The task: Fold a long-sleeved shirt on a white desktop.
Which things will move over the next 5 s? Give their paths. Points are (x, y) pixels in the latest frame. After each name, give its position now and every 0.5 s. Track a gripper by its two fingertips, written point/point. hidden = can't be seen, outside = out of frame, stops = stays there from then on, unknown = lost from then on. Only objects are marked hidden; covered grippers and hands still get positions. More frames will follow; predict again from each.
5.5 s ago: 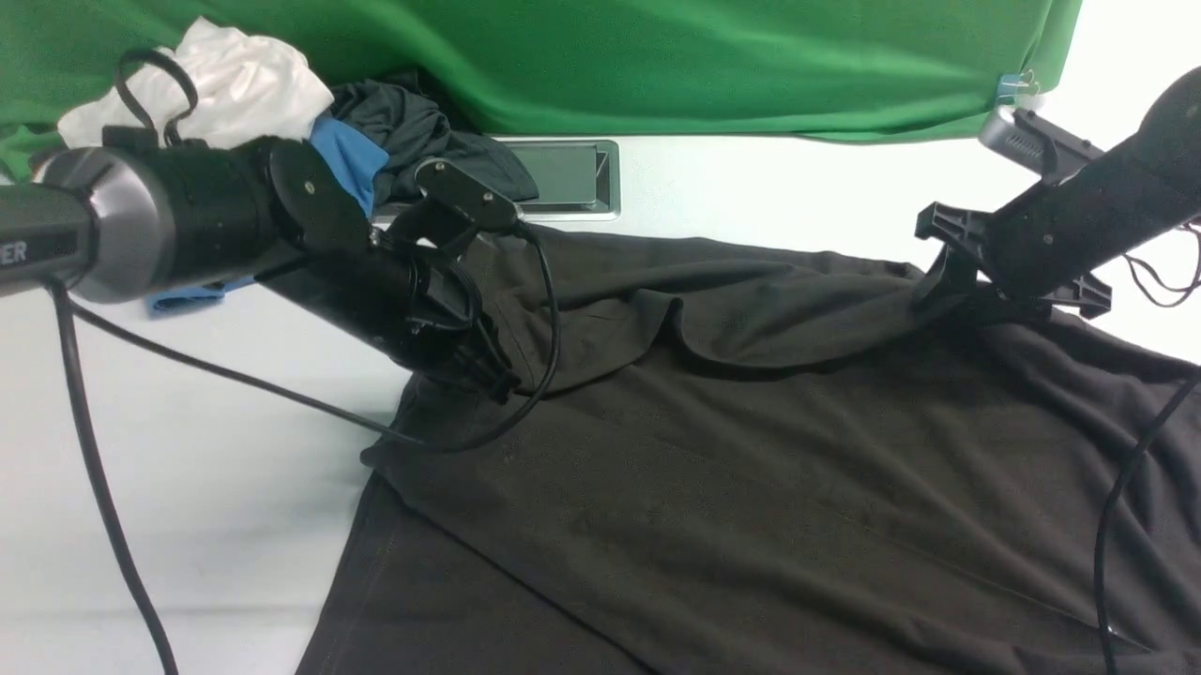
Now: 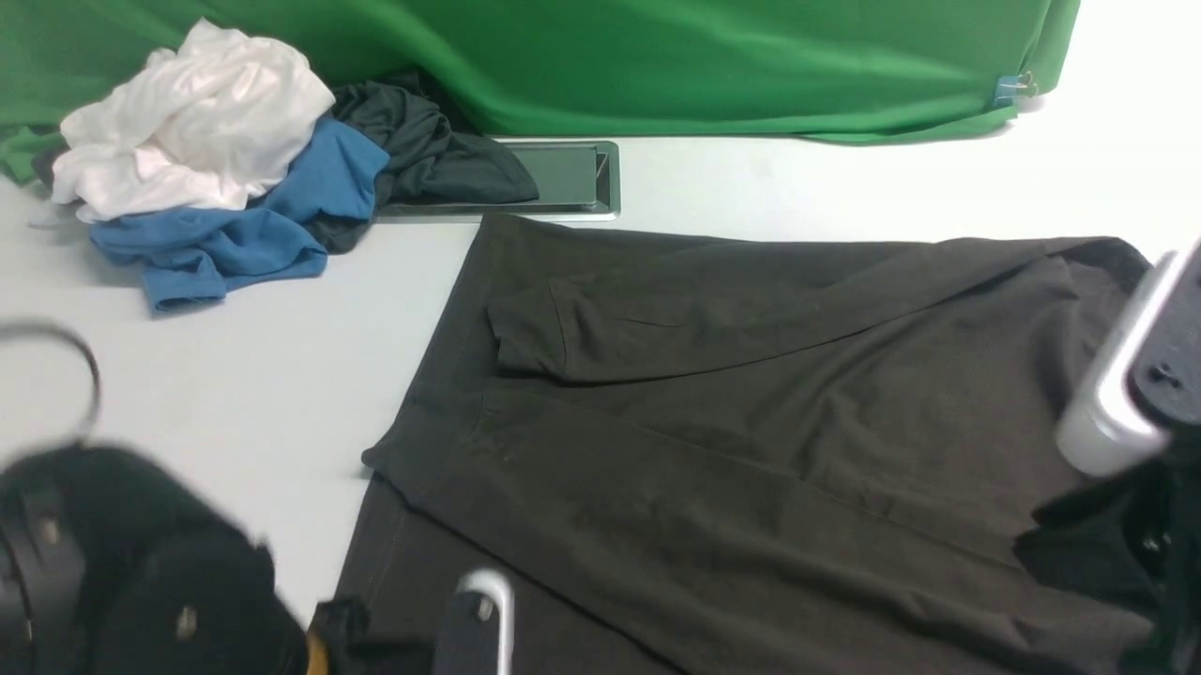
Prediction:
dark grey long-sleeved shirt: (784, 472) (784, 472) (783, 474) (781, 476) (779, 479) (778, 481) (776, 486) (774, 493) (769, 487) (758, 453) (745, 405)
robot's left gripper: outside outside outside outside outside outside outside outside (352, 550)/(353, 555) (353, 409)/(355, 412) (357, 325)/(360, 328)
robot's right gripper: (1028, 553)/(1047, 525) (1050, 558)/(1071, 528) (1051, 538)/(1076, 505) outside outside outside outside outside outside (1173, 405)/(1176, 400) (1173, 324)/(1178, 320)

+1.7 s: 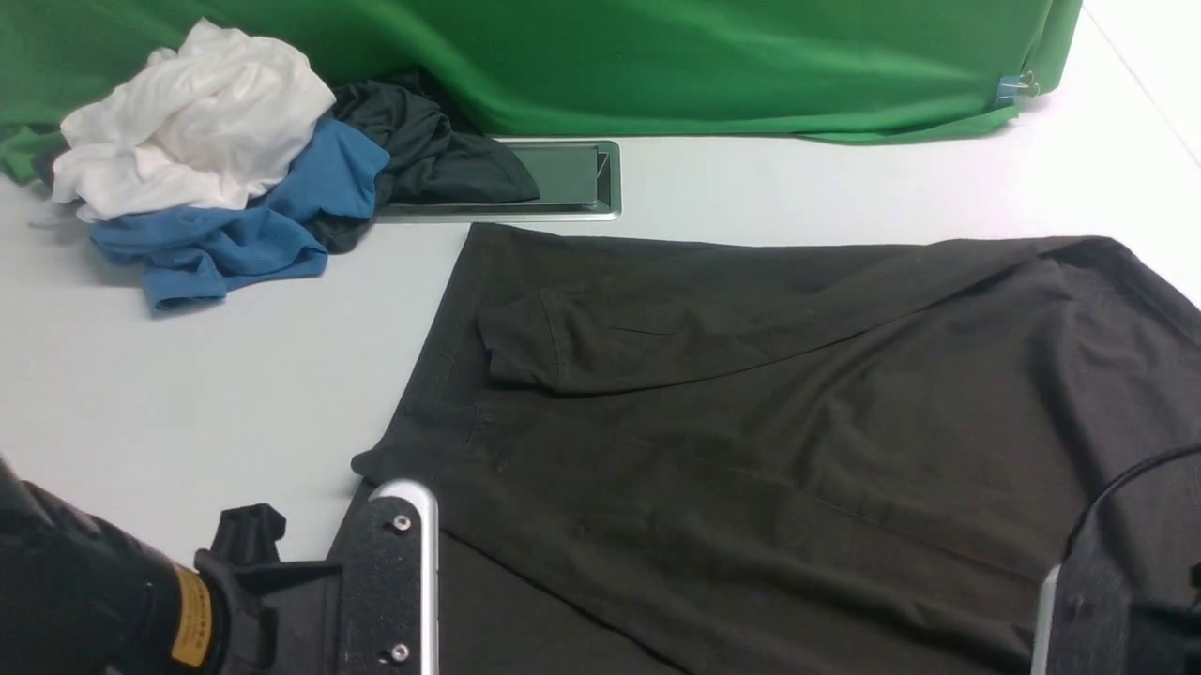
dark grey long-sleeved shirt: (781, 476) (779, 480) (777, 482) (775, 489) (774, 496) (766, 477) (753, 434) (760, 386) (767, 382) (773, 378) (777, 375)
robot's left gripper: outside outside outside outside outside (352, 491)/(354, 495) (359, 369)/(361, 372) (370, 291)/(372, 294) (396, 255)/(399, 258) (412, 171)/(432, 196) (451, 189)/(455, 192)
robot's right gripper: outside outside outside outside outside (1199, 511)/outside (1166, 374)/(1170, 369) (1160, 275)/(1164, 272) (1108, 267)/(1112, 264) (1085, 232)/(1144, 201) (943, 263)/(947, 262)

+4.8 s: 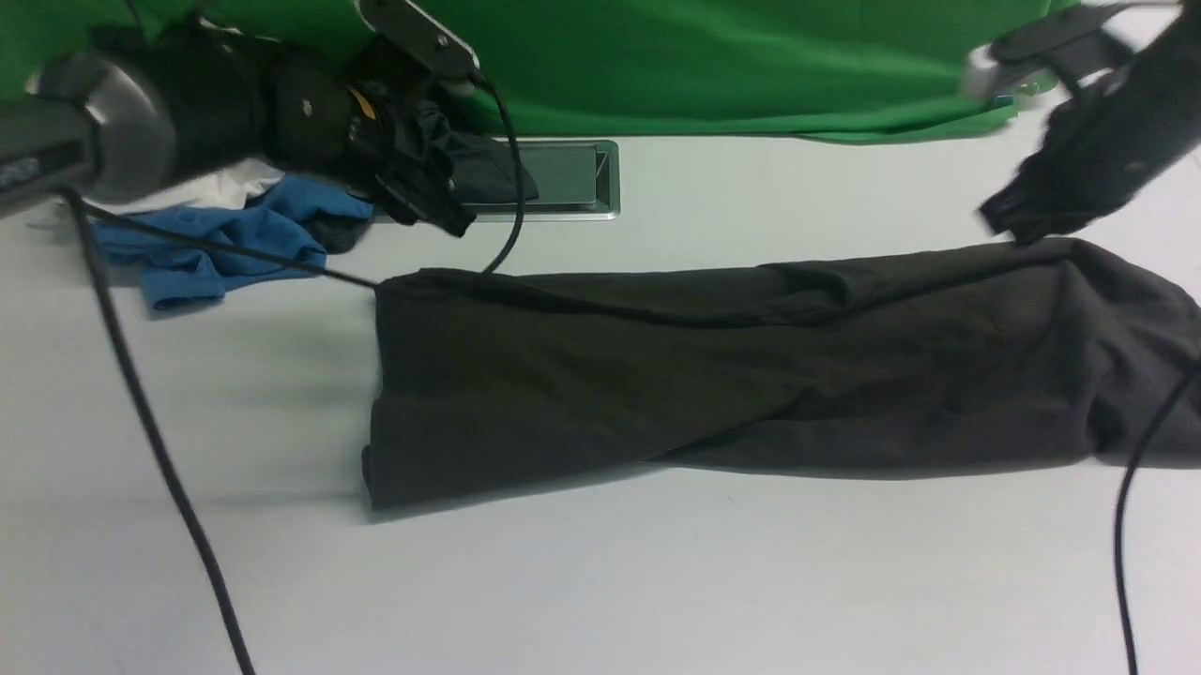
robot's left gripper: (413, 169)/(440, 191) (478, 302)/(480, 303) (486, 403)/(488, 405) (485, 423)/(486, 424) (461, 410)/(463, 412) (479, 441)/(481, 442) (412, 435)/(414, 436) (391, 418)/(393, 419) (388, 322)/(390, 323) (514, 442)/(516, 444) (506, 463)/(508, 466)
robot's right gripper: (1015, 233)/(1024, 229) (929, 290)/(932, 289) (875, 316)/(878, 315) (848, 281)/(851, 280) (888, 170)/(892, 169) (959, 300)/(963, 299) (985, 411)/(990, 410) (1022, 428)/(1027, 427) (1134, 323)/(1161, 320) (1180, 390)/outside (1180, 401)/outside

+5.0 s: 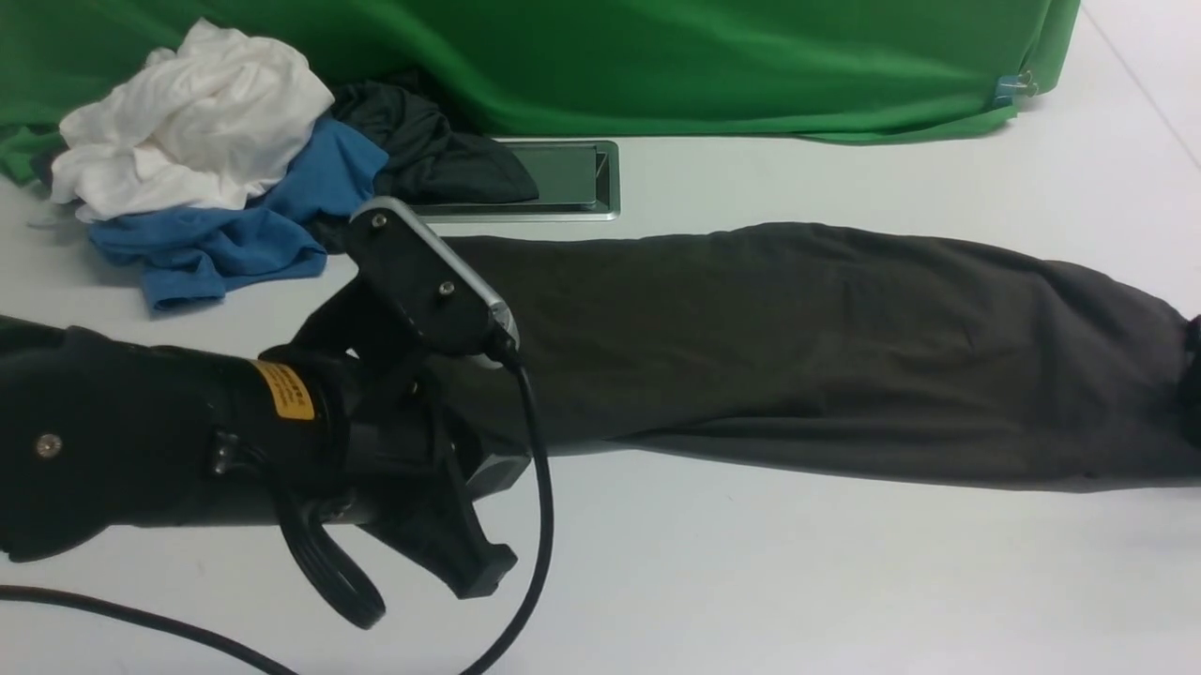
dark grey long-sleeved shirt: (769, 352) (808, 361) (844, 370) (855, 373) (841, 368) (784, 353) (746, 350) (714, 361) (684, 372) (668, 379) (668, 379)
robot's left gripper: (506, 463)/(508, 466) (507, 457)/(509, 460) (492, 477)/(494, 480) (475, 463)/(477, 466) (371, 352)/(374, 355) (256, 372)/(259, 375) (232, 392)/(235, 394) (229, 382)/(232, 385) (231, 375)/(234, 378) (295, 383)/(298, 385) (427, 344)/(436, 349)
robot's right gripper: (1180, 401)/outside (1165, 409)/(1181, 412) outside outside (1198, 244)/outside (990, 83)/(1006, 83) (709, 96)/(724, 96) (485, 252)/(499, 249) (454, 281)/(499, 276) (746, 164)/(774, 152) (814, 269)/(843, 256)

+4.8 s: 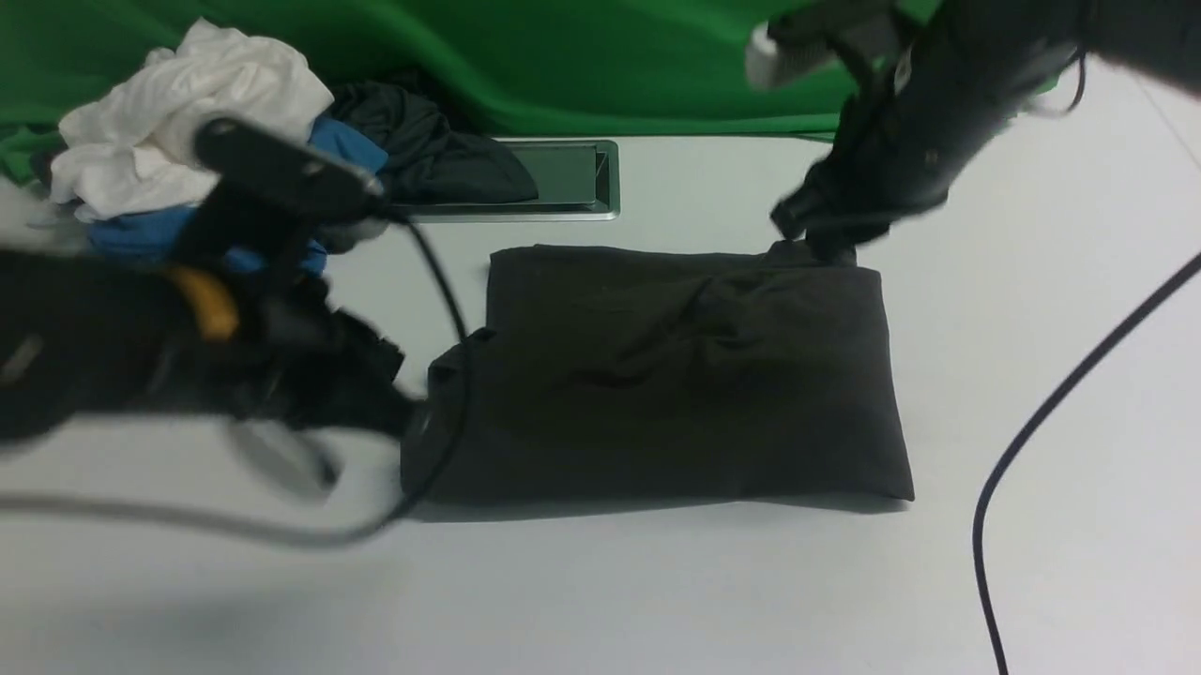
dark grey long-sleeved shirt: (668, 379) (668, 379) (668, 377) (665, 378) (648, 372) (642, 369) stops
robot's left gripper: (379, 366)/(382, 368) (447, 334)/(492, 362) (464, 356)/(484, 369) (470, 322)/(475, 325) (446, 272)/(451, 275) (416, 294)/(452, 316) (407, 146)/(411, 148) (270, 355)/(273, 357) (101, 441)/(105, 444) stops
robot's right gripper: (816, 246)/(846, 234) (806, 255)/(835, 241) (800, 243)/(829, 228) (800, 242)/(828, 228) (816, 224)/(846, 211) (835, 261)/(870, 249) (805, 318)/(830, 312) (854, 199)/(881, 192) (1135, 250)/(1140, 249) outside outside

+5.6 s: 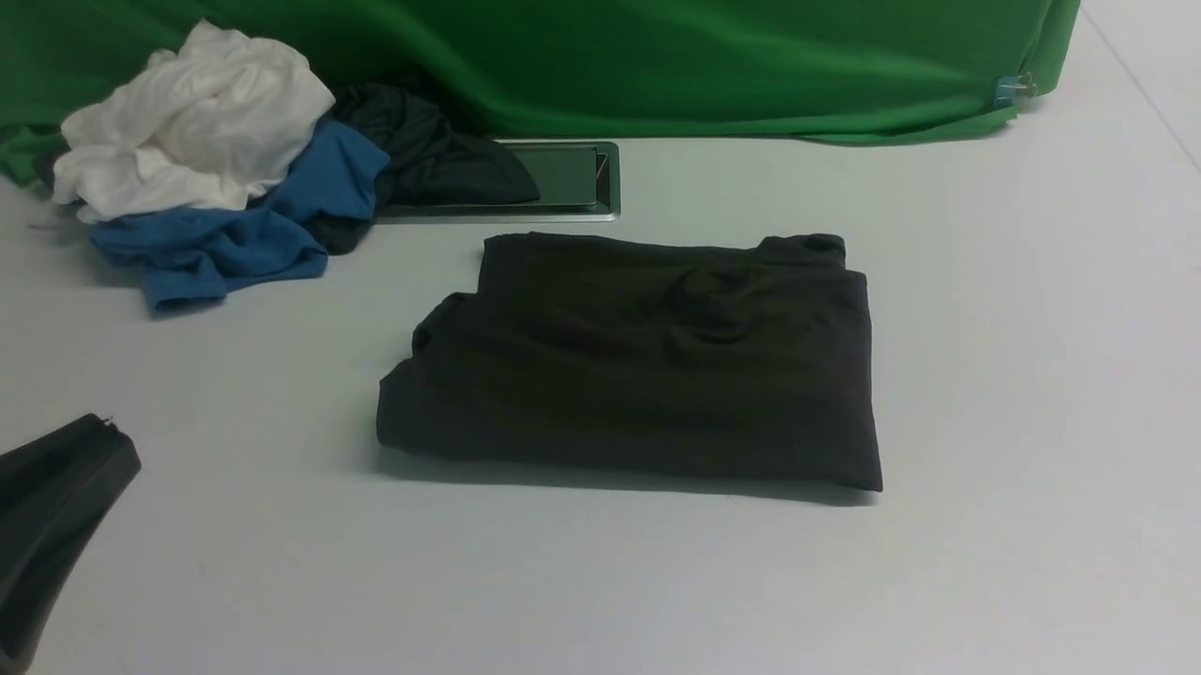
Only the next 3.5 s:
robot's left gripper: (105, 444)/(110, 447) (105, 444)/(110, 447) (105, 444)/(110, 448) (94, 433)/(99, 437) (8, 490)/(13, 491) (74, 570)/(78, 571) stops

